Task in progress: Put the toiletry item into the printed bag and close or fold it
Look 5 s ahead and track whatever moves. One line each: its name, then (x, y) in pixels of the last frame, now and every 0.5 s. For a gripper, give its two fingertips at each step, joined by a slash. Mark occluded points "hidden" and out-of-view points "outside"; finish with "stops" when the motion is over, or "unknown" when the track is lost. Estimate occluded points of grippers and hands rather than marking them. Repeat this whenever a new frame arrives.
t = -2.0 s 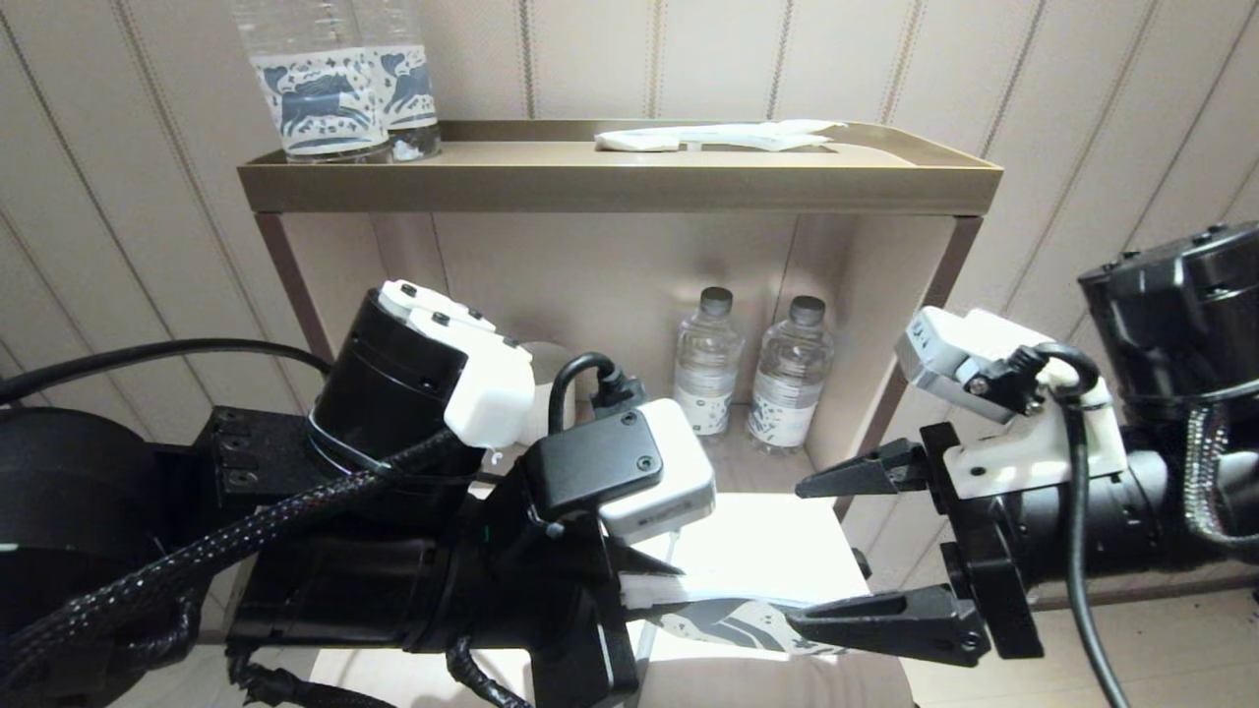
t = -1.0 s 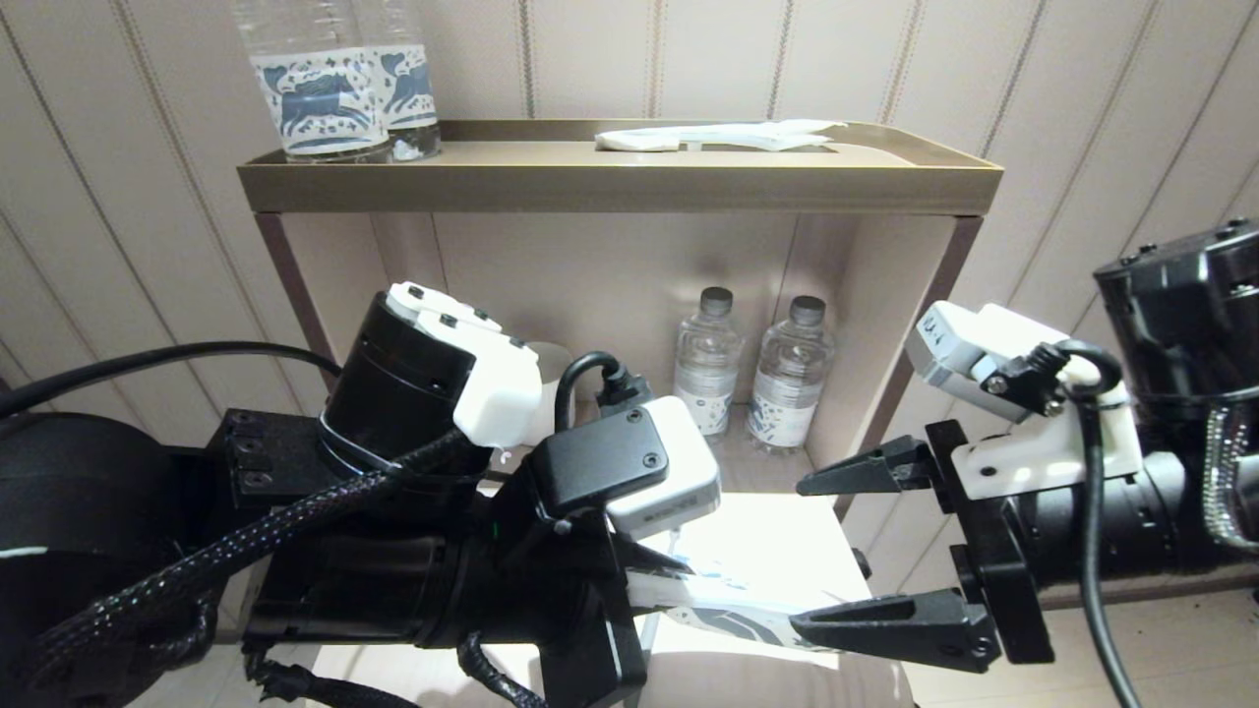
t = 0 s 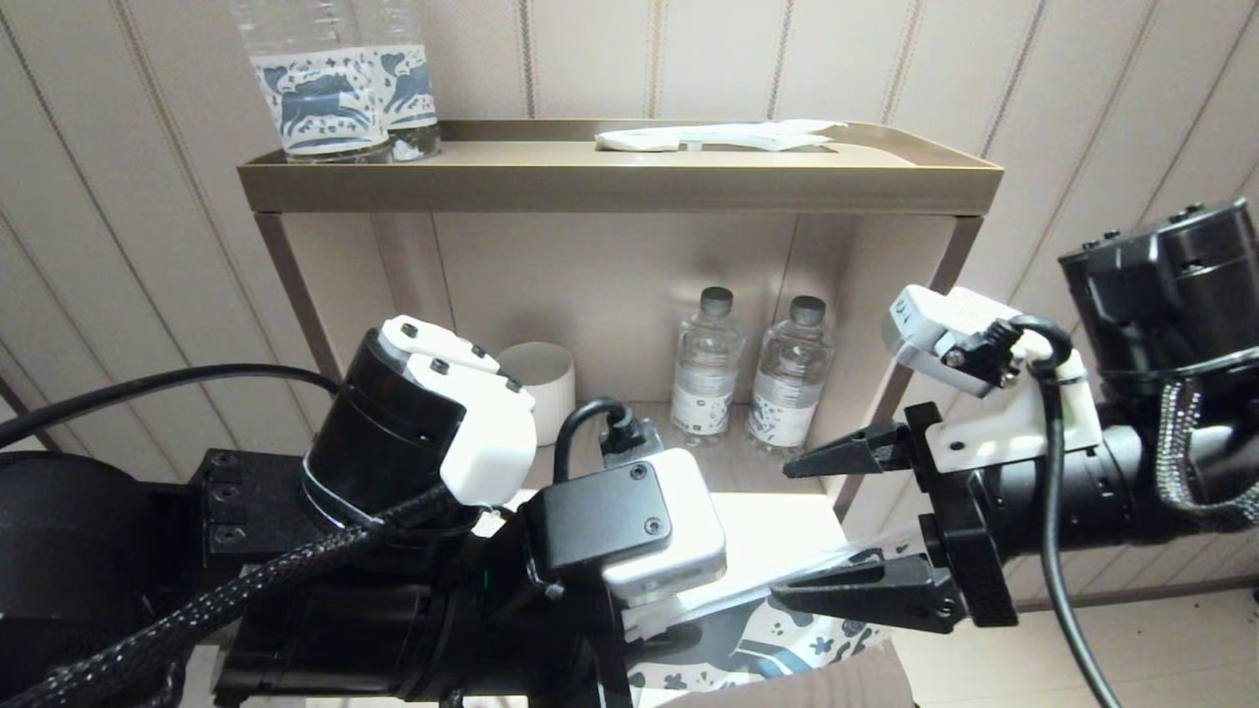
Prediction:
white bag with blue horse print: (763, 621) (775, 621) (787, 621) (793, 624) (792, 625) (793, 626) (795, 627) (789, 629) (779, 631) (758, 614) (729, 585)
robot's left gripper: (701, 626)/(702, 631) (707, 660)/(708, 665) (722, 678)/(724, 683) (734, 669)/(735, 674) (720, 662)/(721, 667) (727, 635)/(728, 640) (720, 643)/(721, 647) (716, 646)/(717, 650) (710, 654)/(711, 658) stops
robot's right gripper: (770, 591)/(785, 466) (766, 583)/(782, 460) (761, 588)/(778, 466) (760, 595)/(777, 473) (786, 600)/(797, 468) (845, 652)/(841, 493) (842, 639)/(843, 490) (833, 641)/(836, 498) (812, 604)/(822, 476) (803, 605)/(816, 481) (841, 592)/(849, 464)

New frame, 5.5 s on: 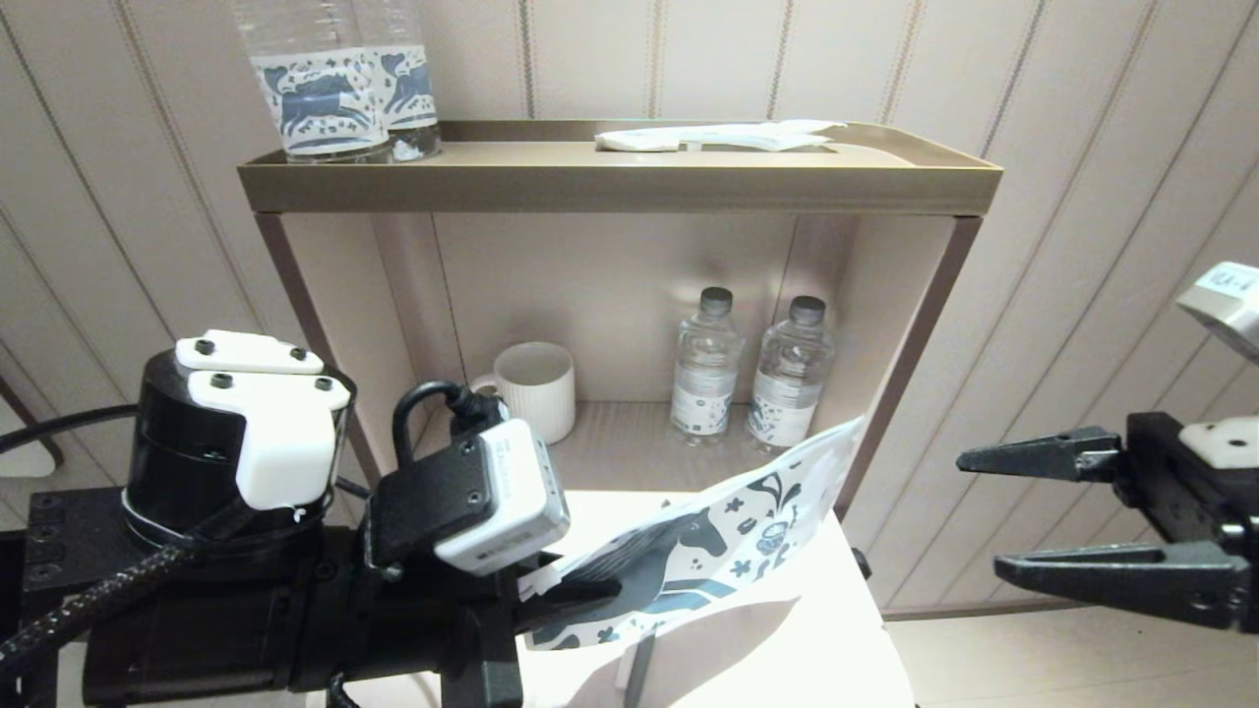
white bag with blue horse print: (698, 555) (724, 574) (750, 594) (770, 607) (751, 597) (748, 595) (756, 613) (762, 629) (742, 621) (731, 602) (709, 573)
robot's left gripper: (624, 585)/(625, 589) (626, 586)/(627, 590) (651, 646)/(652, 651) (670, 652)/(671, 657) (676, 648)/(677, 654) (696, 635)/(697, 640) (752, 630)/(753, 635) (771, 652)/(773, 656) (678, 641)/(679, 646) (661, 621)/(662, 625) (589, 542)/(590, 546)
robot's right gripper: (993, 561)/(954, 456) (963, 555)/(907, 464) (920, 535)/(874, 454) (893, 559)/(847, 478) (867, 508)/(865, 506) (860, 535)/(858, 531) (811, 577)/(809, 572) (792, 591)/(790, 587) (860, 574)/(858, 570) (853, 579)/(852, 575) (862, 575)/(859, 558)

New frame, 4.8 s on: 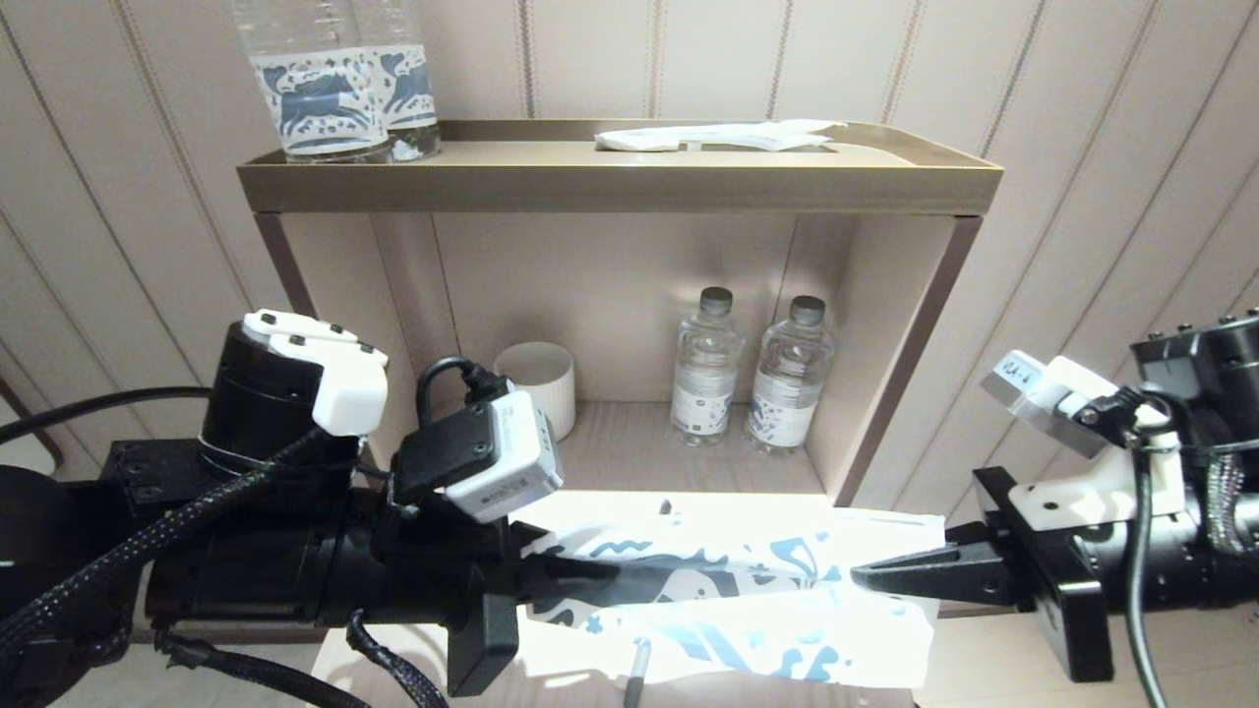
white bag with blue horse print: (724, 590) (685, 548) (633, 507) (509, 443) (456, 419) (462, 424) (468, 429) (472, 432) (470, 431) (474, 435) (484, 437)
white toothbrush: (655, 614) (655, 614) (655, 614) (655, 614) (655, 614) (653, 615) (651, 617) (648, 612) (644, 596) (649, 585) (687, 541)
grey toothbrush: (647, 610) (647, 610) (647, 610) (647, 610) (647, 610) (647, 611) (647, 613) (655, 617) (678, 626) (684, 627) (711, 623)
robot's left gripper: (611, 559)/(612, 563) (593, 544)/(594, 548) (553, 529)/(555, 532) (438, 477)/(441, 479) (411, 461)/(414, 463) (416, 467)/(418, 469) (421, 474)/(423, 476) (426, 473)/(427, 475) (425, 474)/(427, 476) (427, 479)/(429, 481) (436, 477)/(438, 479)
robot's right gripper: (860, 572)/(860, 568) (859, 602)/(850, 540) (850, 606)/(854, 518) (777, 575)/(832, 505) (642, 593)/(727, 527) (616, 632)/(700, 566) (623, 652)/(704, 582) (634, 659)/(705, 595) (670, 632)/(682, 621) (677, 625)/(682, 620) (705, 572)/(711, 568)

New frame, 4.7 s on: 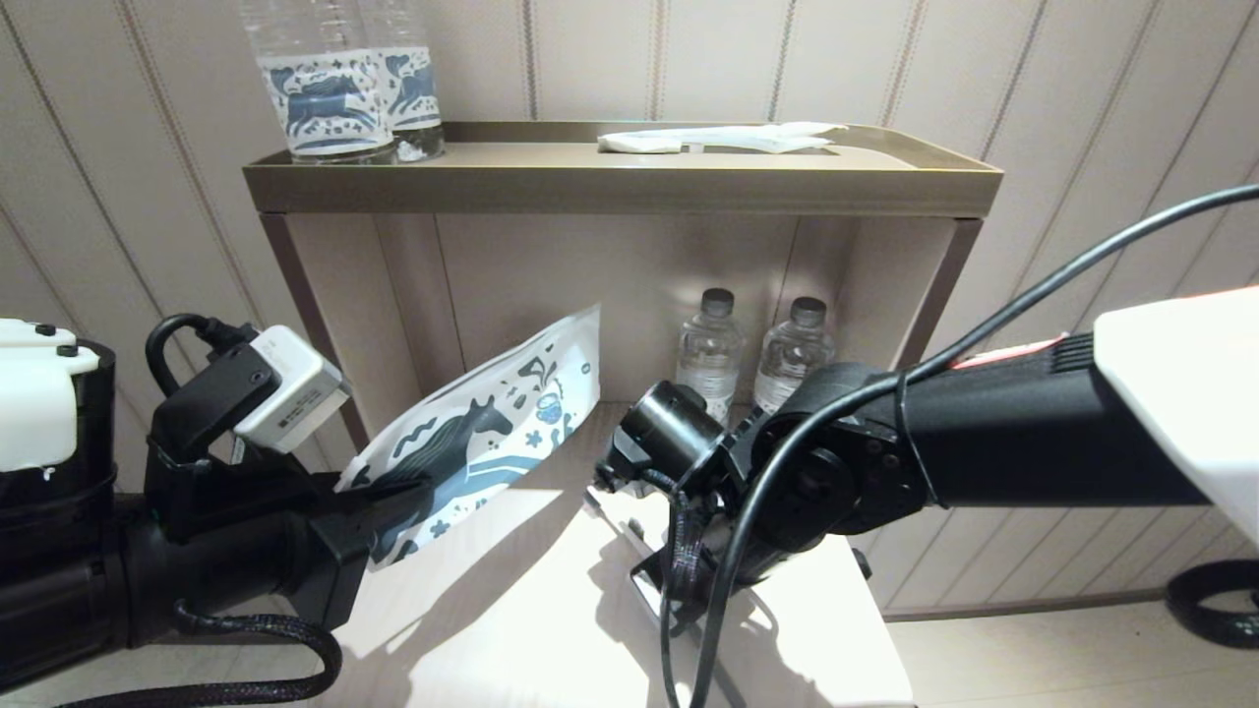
white bag with blue horse print: (478, 437) (488, 438) (523, 456) (554, 423) (605, 461) (643, 488) (648, 492) (647, 498) (652, 503) (671, 514) (717, 549)
white toothbrush: (655, 574) (703, 526) (736, 513) (897, 556) (902, 570) (884, 581) (839, 576) (840, 572) (849, 582) (825, 581) (819, 591)
grey toothbrush: (689, 627) (720, 622) stops
robot's left gripper: (429, 479)/(431, 481) (439, 478)/(441, 480) (465, 495)/(467, 497) (494, 446)/(495, 448) (540, 478)/(541, 481) (578, 507)/(579, 510) (582, 516)/(583, 519) (581, 521)/(582, 524) (583, 522)/(584, 525) (590, 527)/(591, 530) (619, 548)/(620, 552)
robot's right gripper: (683, 613)/(688, 608) (713, 553)/(719, 549) (746, 539)/(752, 535) (937, 599)/(942, 592) (990, 615)/(992, 605) (913, 636)/(915, 628) (861, 619)/(864, 611) (865, 616)/(868, 608) (885, 627)/(887, 619) (849, 617)/(852, 610) (843, 630)/(845, 622)

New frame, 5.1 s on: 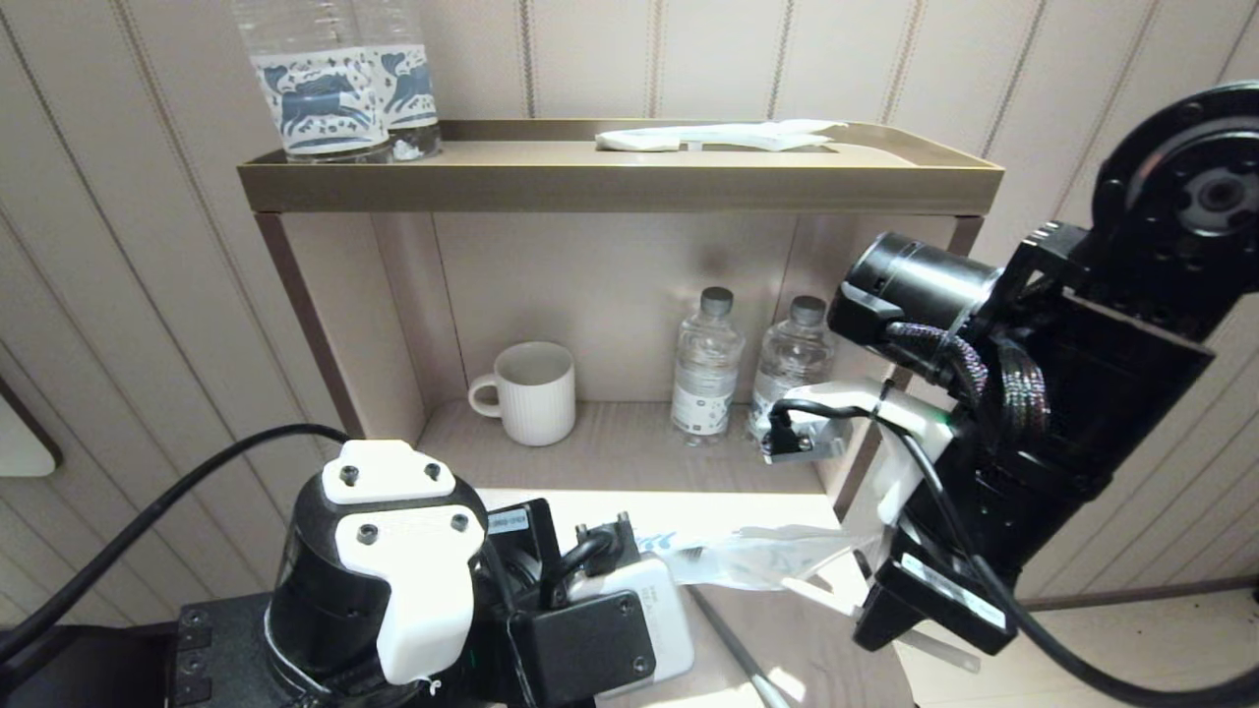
white bag with blue horse print: (732, 561) (757, 566) (757, 596) (738, 618) (727, 618) (711, 605) (704, 604) (708, 609) (705, 603) (704, 599) (716, 604)
white toothbrush: (820, 596) (831, 615) (846, 629) (849, 665) (819, 653) (763, 619) (740, 608) (743, 609) (737, 593) (733, 584) (761, 588)
robot's left gripper: (626, 559)/(627, 563) (663, 628)/(664, 632) (653, 608)/(654, 612) (637, 579)/(638, 583) (646, 581)/(647, 585) (647, 578)/(648, 583) (644, 585)/(644, 589) (641, 592)/(642, 596) (639, 592)/(640, 597) (645, 612)/(645, 617) (644, 613)/(644, 617)
robot's right gripper: (856, 640)/(857, 632) (868, 656)/(869, 646) (894, 680)/(894, 669) outside (869, 703)/(868, 691) (813, 662)/(813, 652) (793, 648)/(794, 638) (799, 641)/(800, 631) (783, 624)/(785, 614) (778, 631)/(786, 583) (751, 646)/(773, 542)

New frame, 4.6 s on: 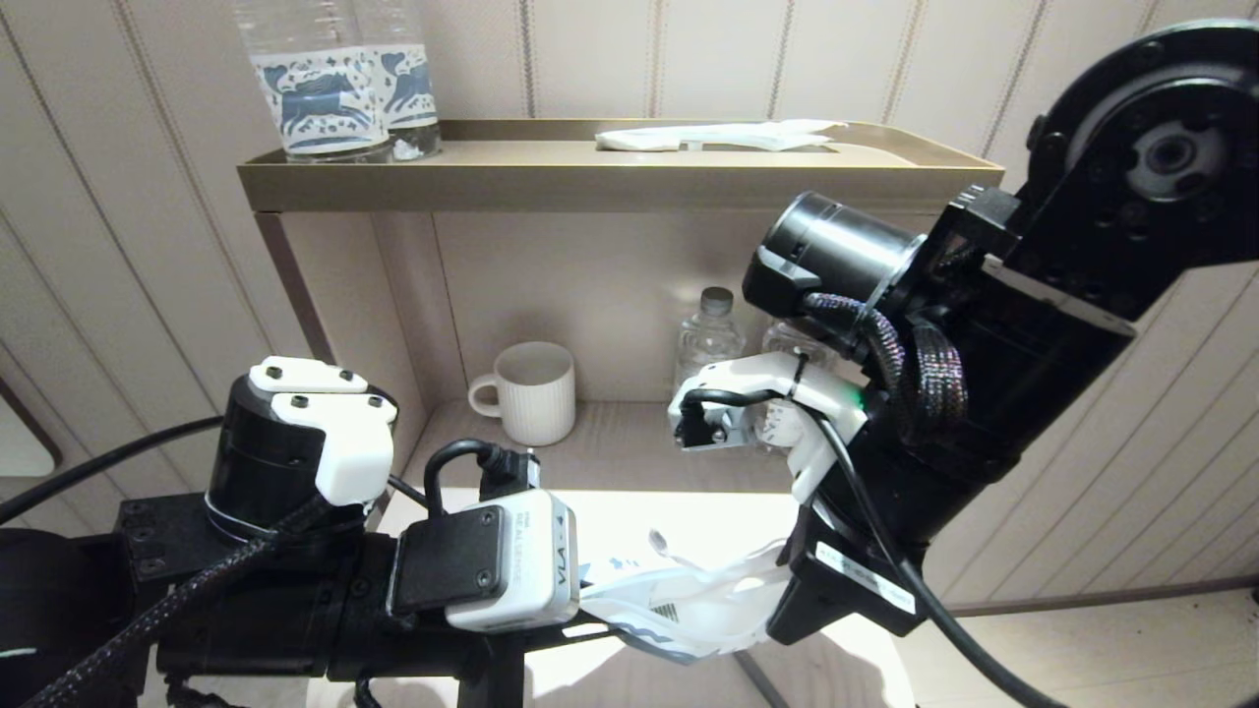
white bag with blue horse print: (704, 598) (719, 606) (734, 614) (718, 629) (667, 629) (653, 584) (645, 553) (649, 545) (670, 516) (673, 514) (671, 528)
white toothbrush: (732, 582) (769, 589) (806, 597) (799, 630) (758, 665) (790, 624) (777, 580) (781, 573) (786, 514) (784, 510) (771, 538)
robot's left gripper: (644, 612)/(645, 616) (645, 614)/(645, 619) (648, 620)/(648, 625) (644, 628)/(644, 632) (595, 605)/(596, 609) (574, 555)/(574, 559) (569, 529)/(569, 532) (569, 524)/(570, 527) (567, 498)/(568, 501) stops
robot's right gripper: (769, 636)/(780, 571) (747, 645)/(770, 536) (742, 609)/(773, 490) (782, 575)/(812, 453) (878, 550)/(889, 429) (916, 604)/(921, 484) (910, 544)/(913, 479) (928, 495)/(928, 492) (912, 488)/(912, 485) (877, 497)/(878, 454) (856, 559)/(844, 472)

